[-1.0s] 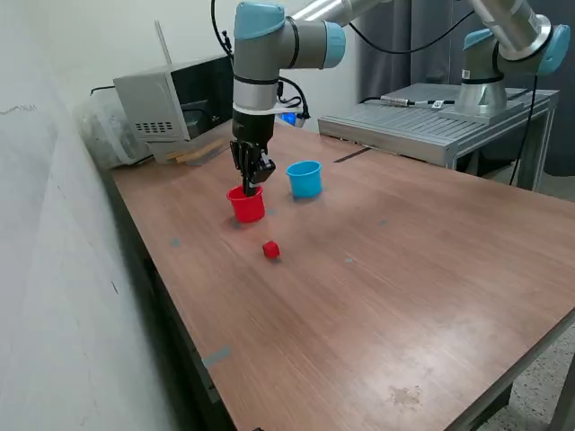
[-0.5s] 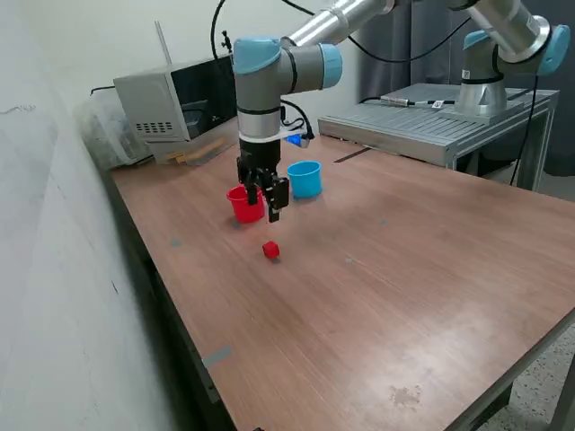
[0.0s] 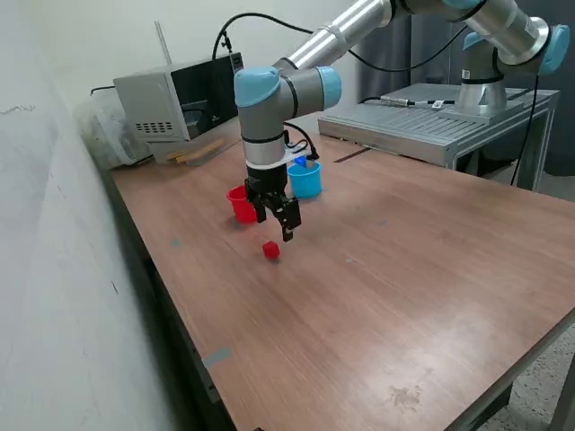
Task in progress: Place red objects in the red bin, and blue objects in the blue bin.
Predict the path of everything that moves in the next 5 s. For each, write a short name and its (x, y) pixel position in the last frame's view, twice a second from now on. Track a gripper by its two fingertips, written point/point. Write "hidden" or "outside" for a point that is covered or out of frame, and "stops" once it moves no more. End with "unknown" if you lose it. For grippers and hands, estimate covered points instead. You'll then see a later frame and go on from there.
red cube: (271, 250) (271, 250) (271, 250) (271, 250) (271, 250) (271, 250) (270, 248) (267, 246) (256, 222) (245, 189) (247, 177)
gripper: (263, 222)/(288, 239) (268, 231)/(293, 248) (271, 237)/(296, 253) (271, 239)/(296, 255) (267, 239)/(292, 255) (265, 241)/(289, 256) (276, 255)/(276, 255) (274, 254)/(274, 254) (255, 223)/(255, 223) (247, 192)/(247, 192) (251, 180)/(251, 180)

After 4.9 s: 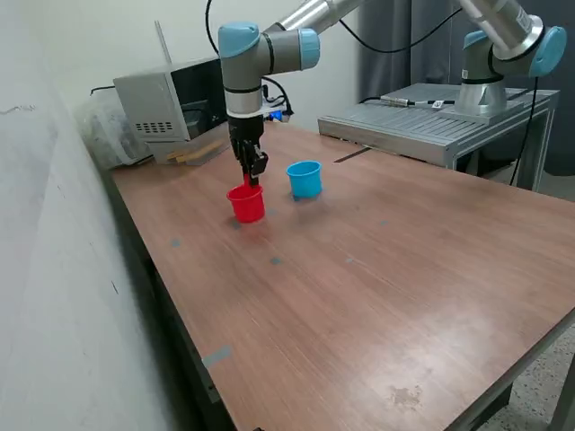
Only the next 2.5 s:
red cube: (250, 179) (238, 171) (232, 169) (235, 172) hidden hidden
gripper: (251, 182)/(251, 182) (240, 171)/(240, 171) (233, 170)/(233, 170) (237, 175)/(237, 175) (232, 165)/(245, 180) (250, 150)/(266, 164)

